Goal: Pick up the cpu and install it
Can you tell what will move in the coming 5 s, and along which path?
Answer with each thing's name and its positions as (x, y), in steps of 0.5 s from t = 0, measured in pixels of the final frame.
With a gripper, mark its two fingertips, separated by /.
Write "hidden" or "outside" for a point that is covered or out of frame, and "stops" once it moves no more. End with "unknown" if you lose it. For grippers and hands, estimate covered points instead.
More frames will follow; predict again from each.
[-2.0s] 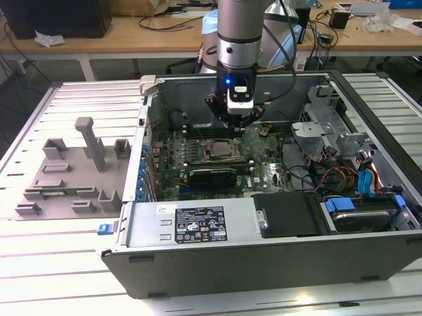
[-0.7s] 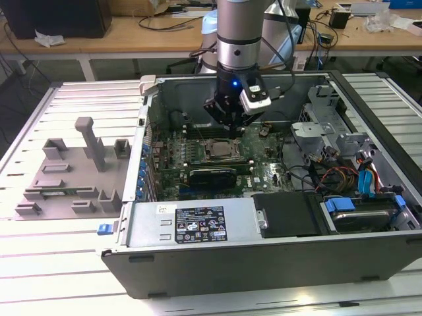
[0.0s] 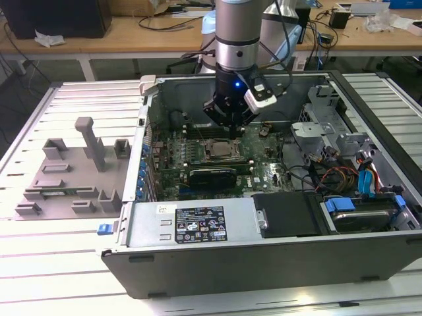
gripper: (233, 139)/(233, 139) (227, 140)/(227, 140) (218, 144)/(218, 144) (213, 148)/(213, 148) stops

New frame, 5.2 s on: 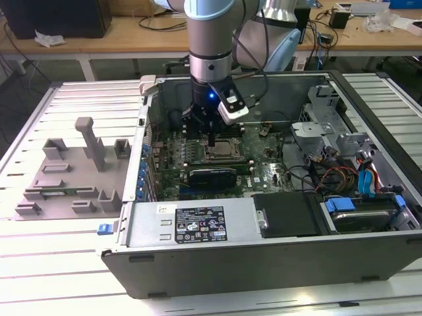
gripper: (212, 147)/(212, 147) (212, 142)/(212, 142) (212, 141)/(212, 141) (218, 141)/(218, 141) (224, 140)/(224, 140) (224, 136)/(224, 136) (225, 134)/(224, 134) (225, 134)/(224, 134) (225, 134)/(224, 134) (225, 133)/(224, 133) (220, 130)/(220, 130)

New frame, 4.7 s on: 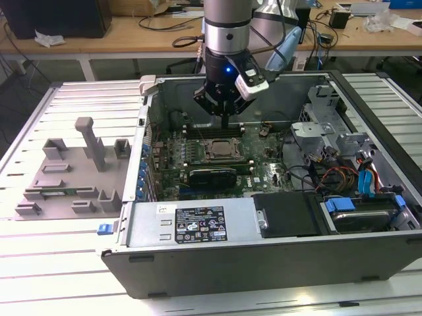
thin metal CPU socket lever: (199, 132) (199, 132) (199, 132) (199, 132) (199, 132) (199, 132) (200, 132) (200, 132) (201, 132) (207, 132) (215, 133)
gripper: (225, 130)/(224, 130) (214, 131)/(214, 131) (200, 131)/(200, 131) (193, 132)/(192, 132) (192, 129)/(192, 129) (190, 128)/(190, 128) (188, 126)/(188, 126) (188, 124)/(188, 124) (192, 125)/(191, 125) (201, 125)/(201, 125) (207, 125)/(207, 125)

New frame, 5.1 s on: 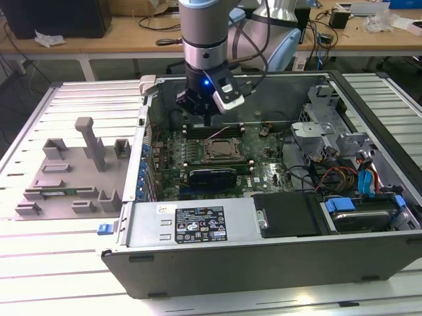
gripper: (208, 126)/(207, 126) (210, 127)/(209, 127) (214, 130)/(213, 130) (216, 132)/(216, 132) (217, 133)/(217, 133) (217, 133)/(217, 133) (219, 135)/(219, 135) stops

